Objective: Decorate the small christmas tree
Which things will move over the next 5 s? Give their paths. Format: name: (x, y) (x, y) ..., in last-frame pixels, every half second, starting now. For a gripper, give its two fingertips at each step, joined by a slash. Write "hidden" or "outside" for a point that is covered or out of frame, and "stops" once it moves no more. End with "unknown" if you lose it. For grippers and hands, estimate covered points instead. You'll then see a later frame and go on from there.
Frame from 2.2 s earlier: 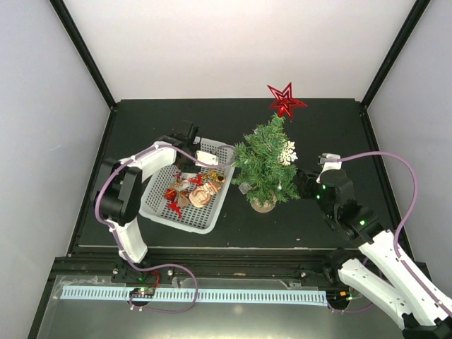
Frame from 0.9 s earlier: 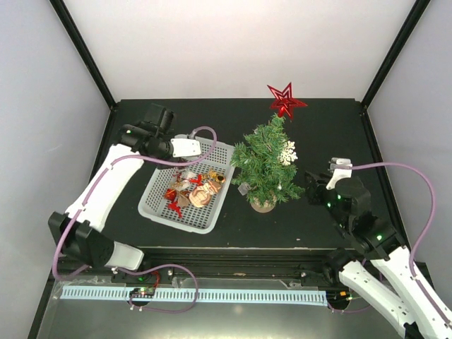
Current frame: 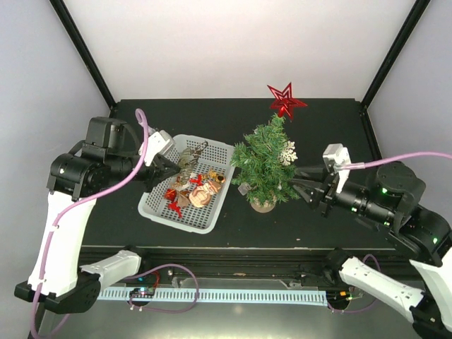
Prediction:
gold Merry Christmas sign: (188, 163) (184, 167) (181, 170) (179, 175) (177, 179) (176, 184) (177, 184) (179, 184) (179, 179) (179, 180) (192, 170)
robot's left gripper: (178, 169)/(179, 170) (172, 165)/(172, 165) (172, 177)/(172, 177) (171, 187)/(172, 187) (172, 194)/(172, 194) (171, 193)/(171, 193) (173, 195)/(173, 195) (174, 196)/(174, 196) (175, 195)/(175, 195) (177, 196)/(176, 196) (170, 183)/(174, 193)
robot's right gripper: (288, 181)/(295, 170) (199, 227)/(206, 211) (187, 222)/(199, 209) (168, 228)/(176, 220) (158, 233)/(158, 228) (160, 225)/(160, 220) (168, 212)/(169, 207) (177, 203)/(179, 198) (183, 196)/(183, 196) (183, 195)/(183, 195) (200, 186)/(200, 186)

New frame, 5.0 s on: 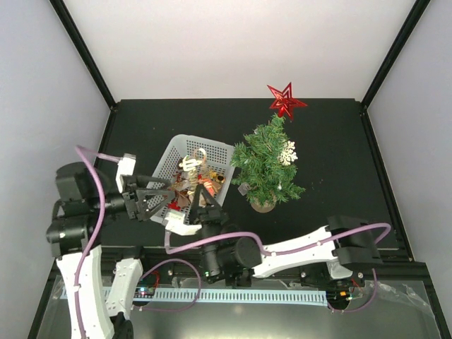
gold Merry Christmas sign: (192, 170) (216, 162) (241, 154) (260, 147) (259, 147) stops
robot's left gripper: (169, 182)/(173, 193) (156, 172)/(173, 191) (158, 182)/(175, 203) (159, 190)/(177, 213) stops
robot's right gripper: (201, 185)/(201, 185) (284, 125)/(284, 125) (273, 156)/(273, 156) (268, 156)/(268, 156) (264, 152)/(264, 152) (263, 153)/(263, 153) (262, 157)/(262, 157) (259, 160)/(271, 155) (270, 156)/(272, 156) (269, 157)/(270, 157) (267, 158)/(278, 154)

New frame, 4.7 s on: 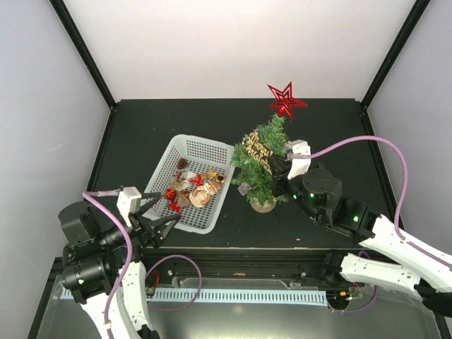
robot's left gripper: (161, 194)/(179, 214) (159, 193)/(178, 213) (148, 177)/(170, 194) (148, 153)/(171, 171) (156, 144)/(178, 161) (168, 158)/(182, 170) (172, 154)/(186, 165) (171, 157)/(184, 165) (173, 168)/(184, 176) (180, 161)/(191, 168) (170, 156)/(185, 167)
robot's right gripper: (269, 157)/(271, 157) (269, 158)/(282, 154) (295, 157)/(309, 155) (311, 163)/(326, 164) (325, 172)/(338, 177) (315, 177)/(326, 182) (307, 178)/(318, 184) (307, 176)/(317, 181) stops

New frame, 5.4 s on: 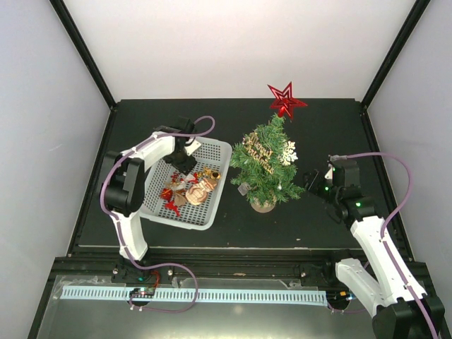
brown pine cone: hidden hidden hidden hidden hidden hidden hidden hidden (175, 207) (162, 211) (162, 212)
robot's left gripper: (175, 163)/(189, 172) (183, 160)/(197, 170) (177, 161)/(192, 171) (178, 161)/(190, 168) (181, 164)/(189, 169) (178, 164)/(186, 169) (177, 152)/(185, 156) (187, 147)/(195, 154) (205, 163)/(211, 175) (185, 160)/(195, 176) (159, 185)/(170, 200)

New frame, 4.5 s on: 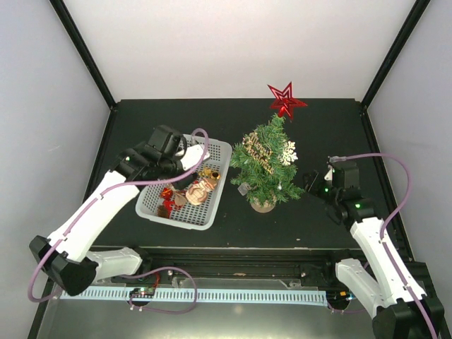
brown pine cone: (162, 211) (162, 212) (162, 212) (162, 212) (161, 211) (162, 209) (167, 200) (177, 187) (203, 184) (229, 187) (245, 188)
robot's left gripper: (187, 161)/(197, 177) (161, 183)/(171, 198) (149, 201)/(158, 213) (156, 203)/(163, 213) (153, 203)/(161, 213) (158, 208)/(161, 212) (159, 200)/(162, 204) (163, 180)/(167, 185) (194, 177)/(196, 183) (225, 180)/(227, 185) (240, 180)/(241, 185)
robot's right gripper: (304, 176)/(315, 181) (302, 180)/(312, 185) (298, 184)/(309, 188) stops

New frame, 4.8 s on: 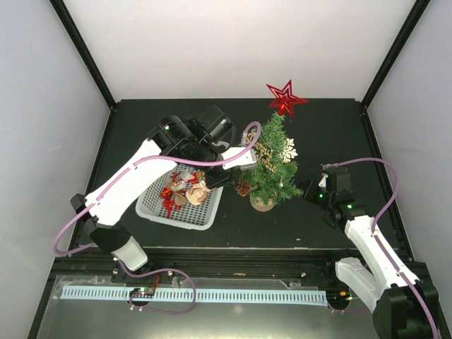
brown pine cone: (243, 188) (247, 188) (252, 187) stops
robot's left gripper: (235, 180)/(236, 185) (246, 180)/(246, 184) (248, 180)/(249, 184) (249, 180)/(251, 185) (251, 179)/(252, 187) (238, 162)/(244, 189) (209, 160)/(217, 193) (167, 161)/(185, 185) (161, 159)/(181, 172) (157, 176)/(173, 187) (161, 187)/(172, 195)
robot's right gripper: (299, 185)/(310, 189) (299, 185)/(310, 189) (299, 185)/(310, 189) (299, 185)/(310, 189) (299, 185)/(310, 189) (299, 183)/(311, 187) (306, 177)/(321, 183) (320, 174)/(338, 182) (320, 166)/(338, 172) (314, 174)/(332, 180) (310, 176)/(328, 181)

